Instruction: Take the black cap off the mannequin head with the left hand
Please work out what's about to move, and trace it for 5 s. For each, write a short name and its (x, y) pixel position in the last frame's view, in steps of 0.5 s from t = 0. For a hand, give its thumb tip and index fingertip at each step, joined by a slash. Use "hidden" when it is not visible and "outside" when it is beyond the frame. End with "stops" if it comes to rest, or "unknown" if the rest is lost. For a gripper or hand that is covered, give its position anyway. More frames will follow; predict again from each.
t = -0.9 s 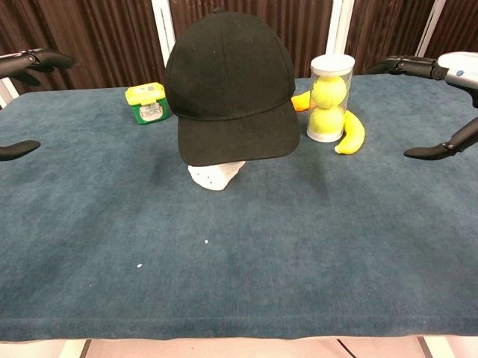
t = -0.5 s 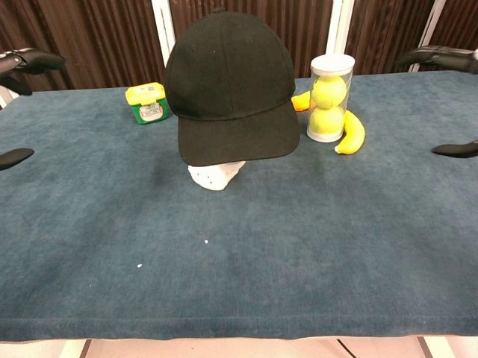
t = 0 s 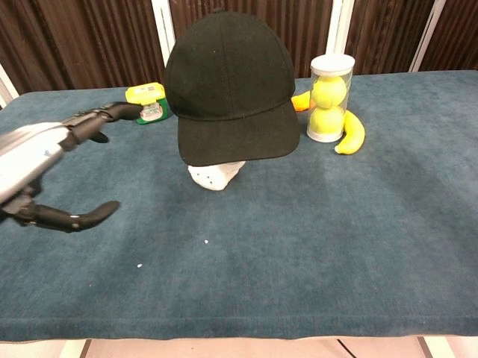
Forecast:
black baseball cap: (232, 90) (232, 90) (233, 90) (225, 85) (215, 68) (202, 45) (178, 22) (127, 13) (61, 78) (44, 144) (42, 183)
left robot hand: (119, 204)/(142, 109) (187, 184)/(211, 109) (236, 170)/(261, 109) (235, 152)/(248, 124) (231, 116)/(239, 101) (215, 68)/(222, 57) (158, 0)/(168, 0) outside outside (39, 185)/(46, 149) (36, 246)/(45, 160)

